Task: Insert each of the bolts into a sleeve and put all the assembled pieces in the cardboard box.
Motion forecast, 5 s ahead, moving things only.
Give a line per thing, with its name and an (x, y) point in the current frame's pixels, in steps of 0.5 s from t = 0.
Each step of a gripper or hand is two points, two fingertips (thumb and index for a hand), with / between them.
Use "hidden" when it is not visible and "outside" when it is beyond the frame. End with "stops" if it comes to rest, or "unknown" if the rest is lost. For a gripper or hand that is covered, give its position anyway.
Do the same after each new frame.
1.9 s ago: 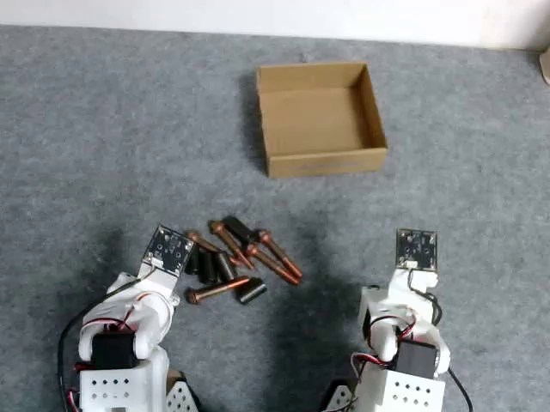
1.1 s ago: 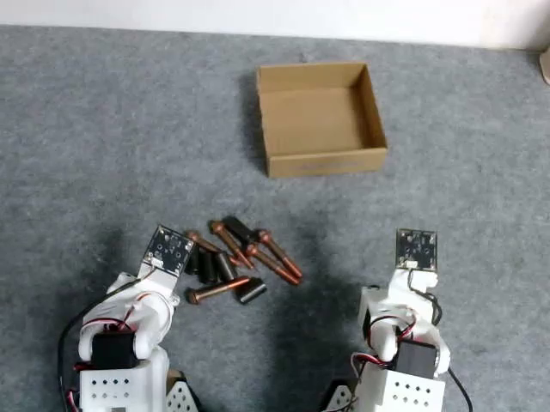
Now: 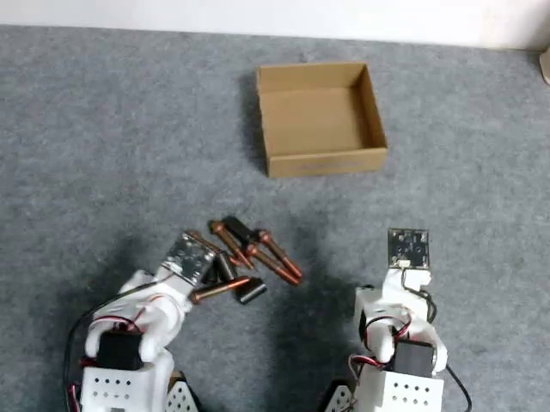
left gripper: (167, 287)/(174, 290) (159, 246)/(166, 248) (155, 221)/(162, 222) (177, 228)/(184, 228) (210, 239)/(218, 239) (211, 234)/(218, 232) (156, 220)/(162, 215) (138, 219)/(145, 214) (128, 219)/(134, 213) stops
right gripper: (375, 291)/(382, 292) (391, 283)/(398, 284) (386, 278)/(392, 277) (352, 268)/(359, 267) (340, 260)/(347, 258) (350, 265)/(356, 264) (331, 261)/(339, 258) (276, 257)/(286, 249) (239, 254)/(254, 241) (236, 249)/(253, 234) (239, 241)/(255, 227)

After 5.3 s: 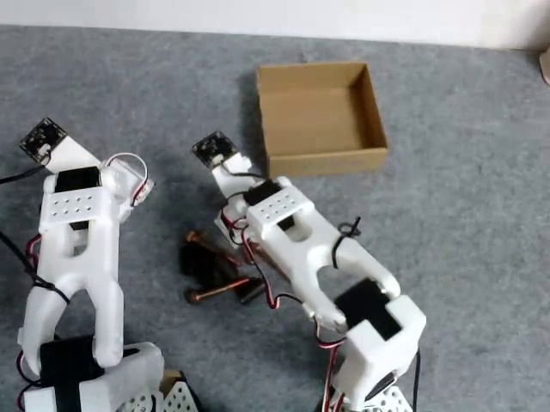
copper bolt: hidden hidden hidden (282, 260) (285, 267) (287, 273) stops
copper bolt: (273, 263) (276, 263) (272, 262) (272, 261) (278, 276) (279, 280) stops
left gripper: (128, 219)/(134, 213) (128, 219)/(134, 213) (128, 219)/(134, 213) (128, 219)/(134, 213) (129, 219)/(135, 213) (165, 219)/(173, 214) (203, 233)/(225, 225) (215, 240)/(240, 230) (223, 240)/(244, 231) (231, 239)/(247, 233) (234, 238)/(246, 235)
right gripper: (241, 239)/(256, 226) (245, 240)/(260, 228) (243, 242)/(257, 230) (244, 239)/(259, 228) (257, 239)/(271, 229) (317, 232)/(334, 226) (330, 233)/(348, 229) stops

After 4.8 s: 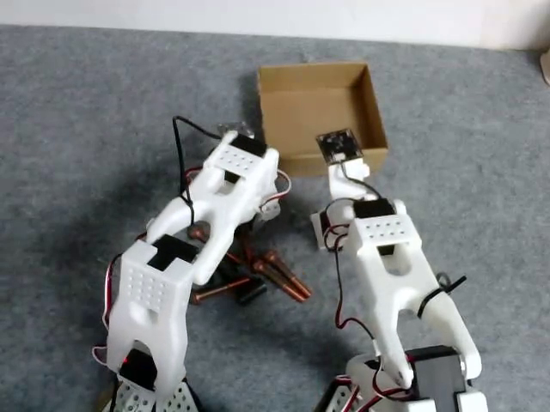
black sleeve: hidden hidden hidden hidden hidden hidden (286, 237) (274, 245) (269, 249) (270, 247) (274, 239)
copper bolt: (245, 239) (238, 243) (233, 246) (233, 246) (231, 242) (227, 227) (221, 206) (232, 191) (253, 202) (248, 203) (245, 200)
left gripper: (236, 238)/(248, 234) (230, 239)/(242, 236) (225, 239)/(237, 238) (225, 237)/(237, 236) (223, 232)/(235, 231) (218, 216)/(231, 214) (209, 198)/(224, 191) (221, 186)/(237, 179) (243, 197)/(260, 191) (238, 199)/(253, 194) (234, 195)/(250, 189)
right gripper: (330, 234)/(347, 230) (329, 231)/(346, 227) (327, 228)/(344, 224) (326, 227)/(343, 223) (323, 227)/(340, 222) (304, 226)/(321, 219) (273, 227)/(288, 216) (260, 236)/(274, 226) (256, 238)/(269, 228) (257, 237)/(269, 228) (260, 230)/(274, 220)

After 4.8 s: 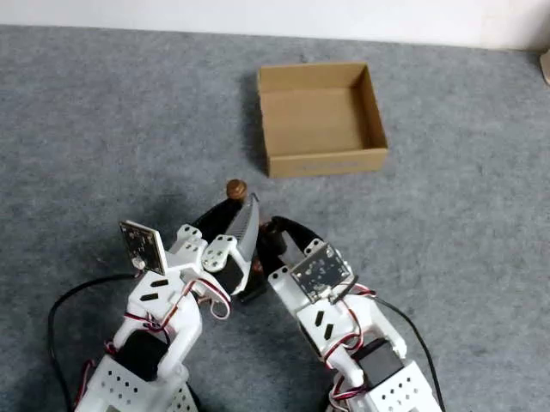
black sleeve: (275, 239) (272, 240) (272, 240) (272, 240) (272, 240) (275, 240) (287, 241) (307, 226) hidden hidden hidden
copper bolt: (248, 204) (240, 193) (242, 203) (260, 221) (264, 228) (272, 234) (286, 237) (307, 221) hidden hidden hidden
left gripper: (238, 199)/(253, 194) (229, 188)/(245, 181) (232, 196)/(247, 189) (251, 214)/(266, 209) (255, 222)/(270, 217) (221, 203)/(248, 194) (197, 192)/(213, 185) (190, 189)/(196, 187) (191, 194)/(197, 193) stops
right gripper: (261, 228)/(275, 219) (257, 232)/(272, 221) (257, 232)/(272, 221) (257, 232)/(272, 221) (259, 232)/(273, 221) (261, 231)/(276, 219) (274, 234)/(289, 221) (297, 220)/(313, 210) (329, 147)/(346, 142) (333, 130)/(350, 126) (326, 142)/(352, 132)
hand on the right: outside outside outside outside outside outside outside outside (474, 410)/(493, 403) (406, 408)/(430, 385) (398, 406)/(429, 397)

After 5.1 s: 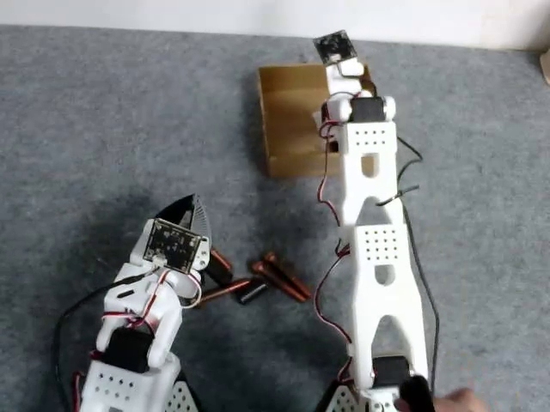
left gripper: (191, 196)/(197, 195) (186, 207)/(192, 207) (180, 218)/(187, 219) (176, 229)/(183, 230) (175, 233)/(182, 234) stops
right gripper: (325, 144)/(353, 133) (320, 183)/(343, 173) (316, 221)/(332, 213) (308, 260)/(321, 250) (288, 290)/(307, 274) (277, 292)/(295, 275) (275, 292)/(293, 276) (269, 283)/(287, 267) (269, 277)/(287, 262) (276, 269)/(294, 256) (283, 262)/(301, 249)

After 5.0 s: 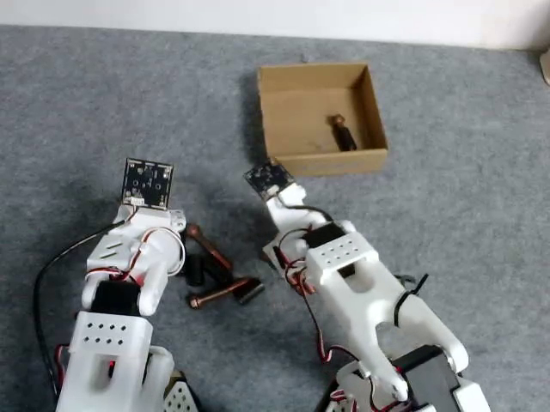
copper bolt: (211, 248) (211, 248) (211, 248) hidden hidden hidden hidden hidden (235, 256) (265, 257) (278, 251)
left gripper: (173, 233)/(180, 234) (154, 225)/(161, 225) (136, 219)/(143, 219) (125, 219)/(132, 218) (125, 219)/(132, 218) (125, 219)/(132, 218) (125, 219)/(132, 218) (125, 219)/(132, 218) (125, 219)/(132, 218) (127, 218)/(134, 217) (130, 217)/(137, 216)
right gripper: (283, 262)/(301, 249) (253, 274)/(270, 258) (226, 280)/(242, 262) (211, 278)/(227, 261) (214, 277)/(230, 260) (218, 277)/(233, 262) (222, 274)/(237, 259) (226, 270)/(241, 255) (239, 266)/(255, 252) (269, 262)/(286, 251) (290, 261)/(308, 251)

